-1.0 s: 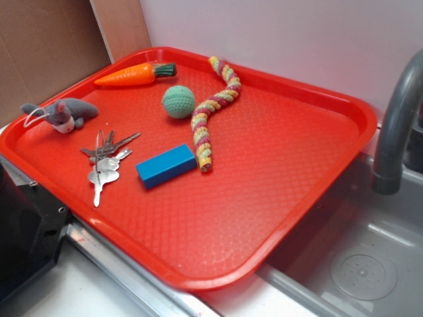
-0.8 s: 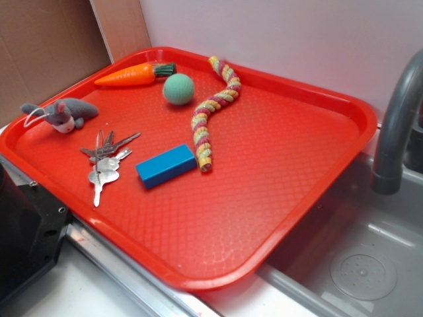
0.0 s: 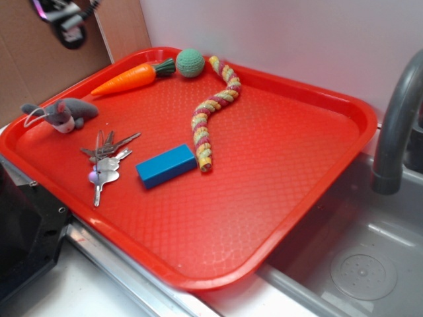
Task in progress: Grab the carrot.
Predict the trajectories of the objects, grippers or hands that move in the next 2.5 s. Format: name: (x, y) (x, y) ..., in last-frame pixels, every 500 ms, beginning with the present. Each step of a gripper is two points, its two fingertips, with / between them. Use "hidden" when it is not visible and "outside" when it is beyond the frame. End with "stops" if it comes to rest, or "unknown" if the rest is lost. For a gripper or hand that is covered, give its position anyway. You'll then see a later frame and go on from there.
orange toy carrot: (134, 77) (135, 76) (136, 75) (136, 76) (134, 81) (130, 93)
green crocheted ball: (190, 63) (190, 62) (190, 62) (190, 62) (188, 61) (180, 59)
robot's right gripper: (55, 29)/(75, 48) (95, 43)/(109, 61) (114, 56)/(126, 76) (139, 64)/(146, 86) (139, 66)/(146, 87) (139, 93)/(144, 113)

